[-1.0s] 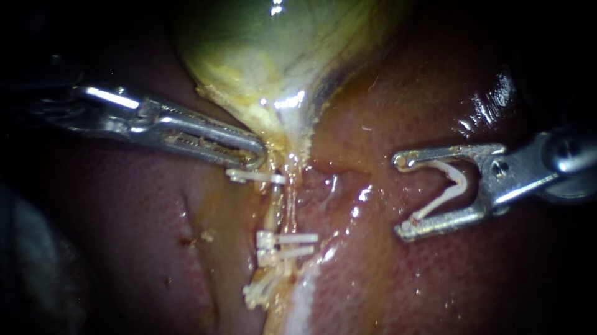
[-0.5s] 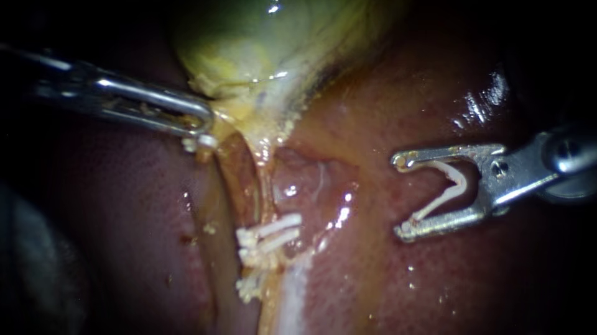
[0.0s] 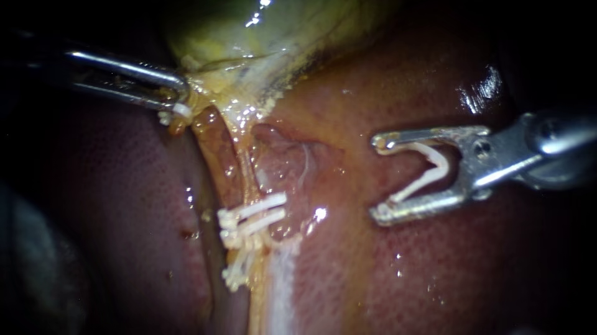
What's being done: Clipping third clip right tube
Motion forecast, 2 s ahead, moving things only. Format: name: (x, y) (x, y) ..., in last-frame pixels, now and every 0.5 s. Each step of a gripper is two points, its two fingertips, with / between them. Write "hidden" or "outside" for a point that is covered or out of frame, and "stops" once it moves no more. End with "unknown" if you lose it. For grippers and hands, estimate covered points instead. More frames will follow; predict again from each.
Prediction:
white surgical clip: (418, 172) (312, 170) (270, 172) (246, 160) (241, 146)
left gripper: (188, 86)/(184, 102) (192, 92)/(188, 110) (193, 94)/(189, 112) stops
right gripper: (373, 142)/(372, 214) (281, 148)/(267, 200) (240, 157)/(224, 198) (213, 148)/(196, 182) (203, 138)/(194, 157)

